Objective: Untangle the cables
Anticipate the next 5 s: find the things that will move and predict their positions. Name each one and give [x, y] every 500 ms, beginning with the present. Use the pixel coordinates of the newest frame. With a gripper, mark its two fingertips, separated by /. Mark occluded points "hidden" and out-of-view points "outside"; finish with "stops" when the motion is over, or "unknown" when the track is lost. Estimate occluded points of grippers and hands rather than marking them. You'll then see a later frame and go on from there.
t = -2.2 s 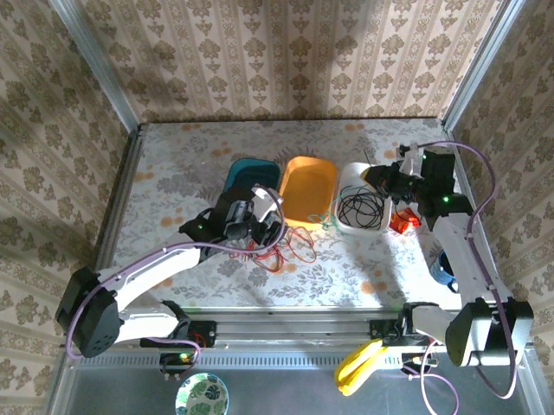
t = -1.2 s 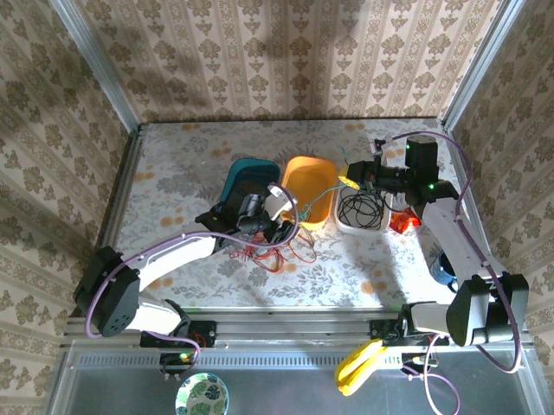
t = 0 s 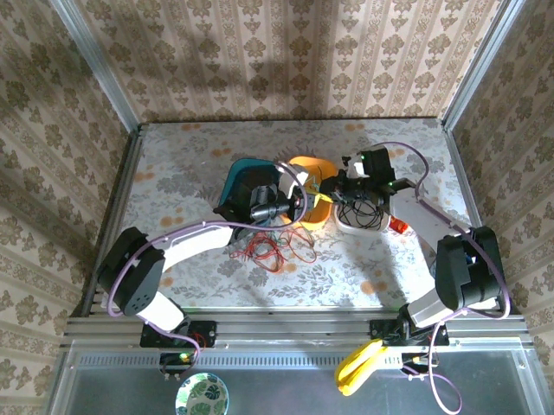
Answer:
left gripper: [313, 194]/[312, 199] [309, 176]/[308, 182] [311, 179]/[310, 186] [314, 182]/[312, 191] [315, 190]/[312, 201] [312, 202]/[308, 212] [310, 201]/[307, 207] [314, 186]/[311, 191] [319, 170]/[316, 176] [308, 166]/[305, 175] [274, 177]/[271, 194]
right gripper: [311, 189]/[313, 194] [320, 176]/[319, 186] [333, 177]/[331, 188] [346, 178]/[344, 191] [353, 180]/[351, 193] [354, 183]/[352, 196] [354, 183]/[353, 196] [355, 183]/[353, 196] [355, 183]/[354, 196] [350, 181]/[348, 194] [334, 175]/[332, 187]

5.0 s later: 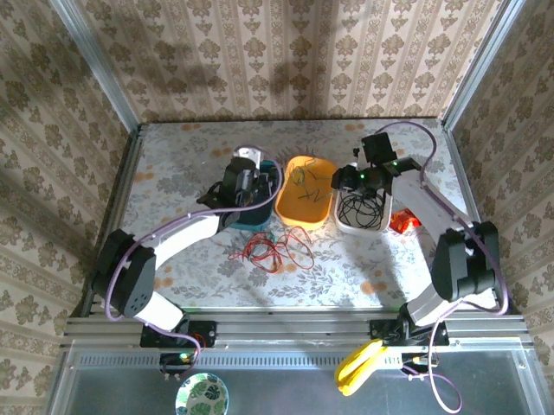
right gripper: [334, 175]/[332, 187] [326, 168]/[325, 182] [313, 163]/[316, 178] [307, 162]/[312, 179] [303, 163]/[309, 180] [299, 164]/[307, 181] [295, 169]/[305, 185] [291, 172]/[301, 189] [291, 172]/[299, 192] [295, 174]/[302, 195] [293, 179]/[299, 201]

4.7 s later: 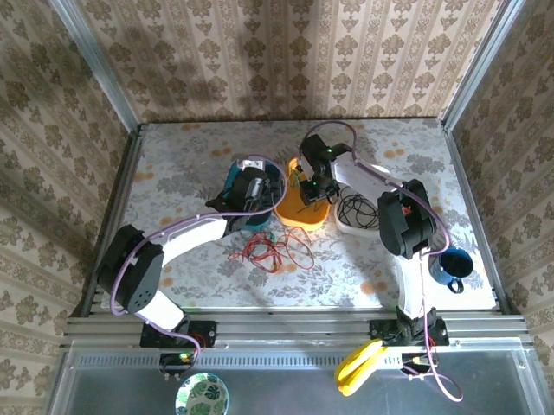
orange bin: [306, 192] [306, 192] [306, 192] [307, 192] [307, 192] [307, 192] [307, 192] [309, 188] [312, 176] stops
green cable: [307, 190] [307, 190] [307, 190] [307, 190] [307, 190] hidden hidden [307, 188] [308, 177] stops
green cable: [264, 239] [264, 239] [264, 239] [264, 239] [264, 239] [269, 228] [283, 214] [294, 204] [303, 190] stops
red cable: [255, 253] [255, 253] [255, 253] [255, 253] [255, 253] [259, 247] [265, 237] stops
left gripper: [280, 184]/[277, 200] [281, 184]/[278, 200] [282, 186]/[279, 201] [269, 202]/[265, 218] [255, 211]/[252, 225] [258, 208]/[255, 223] [270, 209]/[266, 224] [280, 214]/[276, 230] [283, 217]/[279, 234] stops
right gripper: [297, 175]/[304, 197] [290, 182]/[296, 203] [289, 187]/[291, 205] [277, 231]/[283, 247] [266, 236]/[274, 247] [273, 224]/[276, 229] [285, 212]/[288, 217] [296, 200]/[299, 206] [309, 182]/[312, 190] [305, 179]/[307, 191] [303, 185]/[306, 199]

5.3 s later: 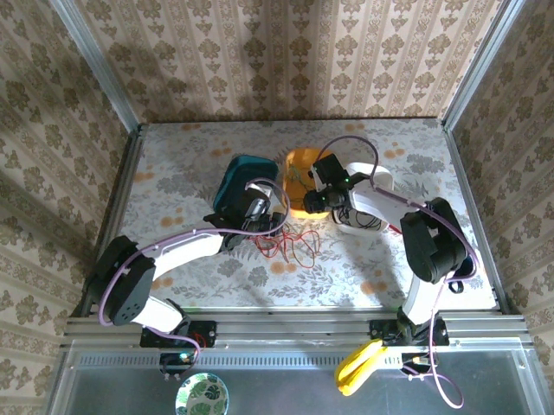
teal bin: [246, 188] [245, 187] [242, 185] [242, 186] [247, 179] [257, 177] stops
green cable: [306, 184] [307, 195] stops
green cable: [309, 197] [310, 206] [311, 207] stops
red cable: [267, 239] [267, 239] [268, 239] [269, 236] [270, 232] [269, 230] [271, 231] [274, 224] [279, 216] [273, 187] [267, 168]
left gripper: [285, 216]/[280, 234] [285, 223]/[276, 240] [280, 229]/[269, 243] [277, 223]/[266, 236] [275, 217]/[264, 228] [285, 213]/[274, 223] [280, 226]/[269, 235] [277, 221]/[269, 229] [277, 212]/[273, 217] [271, 181]/[268, 186] [270, 164]/[267, 171]
right gripper: [305, 195]/[307, 210] [314, 192]/[316, 208] [317, 180]/[319, 195] [318, 179]/[320, 195] [318, 179]/[320, 195] [320, 179]/[322, 195] [320, 179]/[322, 195] [322, 180]/[325, 196] [325, 182]/[328, 197] stops

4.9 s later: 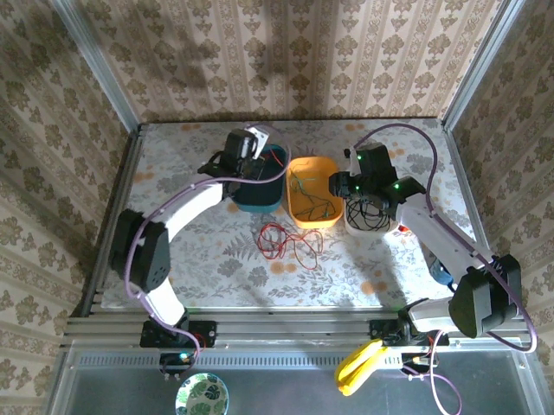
red cable: [268, 164] [261, 182] stops
red cable: [287, 241] [287, 241] [287, 241] [287, 241] [289, 238] [291, 235] [293, 233] [294, 235] [293, 227] [263, 145] [259, 168]
red cable: [292, 246] [292, 246] [292, 246] [291, 244] [287, 201] [283, 163] [277, 149] [288, 153] [306, 159] [321, 173] [324, 169]
left gripper: [266, 156]/[264, 162] [286, 192]/[277, 207] [273, 225]/[267, 241] [267, 221]/[261, 240] [260, 227]/[256, 247] [254, 231]/[251, 251] [262, 230]/[258, 250] [288, 238]/[281, 252] [275, 218]/[272, 224] [243, 140]/[242, 145] [262, 153]/[261, 159]
right gripper: [330, 178]/[332, 194] [327, 188]/[330, 203] [285, 252]/[294, 265] [291, 245]/[294, 250] [290, 179]/[294, 184] [286, 123]/[289, 126] [271, 105]/[275, 108] [285, 109]/[289, 111] [311, 123]/[315, 125] [325, 151]/[329, 152] [332, 145]/[336, 146]

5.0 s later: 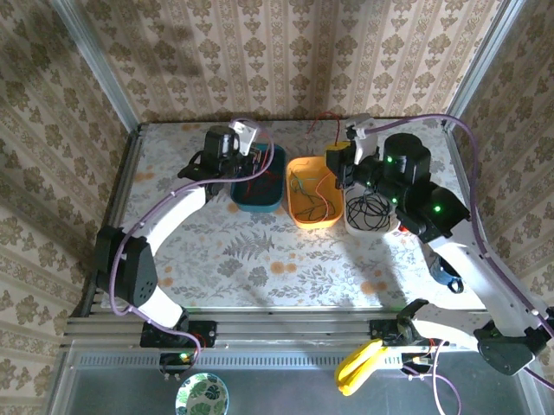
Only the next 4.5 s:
red cable: [324, 169] [331, 160] [318, 157] [286, 138] [271, 149] [267, 167] stops
left gripper: [262, 153]/[261, 159] [267, 157]/[264, 172] [264, 168]/[261, 187] [230, 171]/[232, 189] [220, 182]/[223, 202] [221, 182]/[224, 202] [223, 179]/[226, 200] [211, 183]/[215, 202] [179, 201]/[182, 220] [147, 219]/[149, 238]
right gripper: [332, 145]/[336, 146] [343, 133]/[347, 135] [326, 130]/[330, 131] [290, 110]/[294, 112] [264, 138]/[267, 143] [260, 164]/[263, 169] [249, 169]/[254, 179] [262, 173]/[266, 188] [309, 186]/[311, 203] [355, 199]/[356, 218]

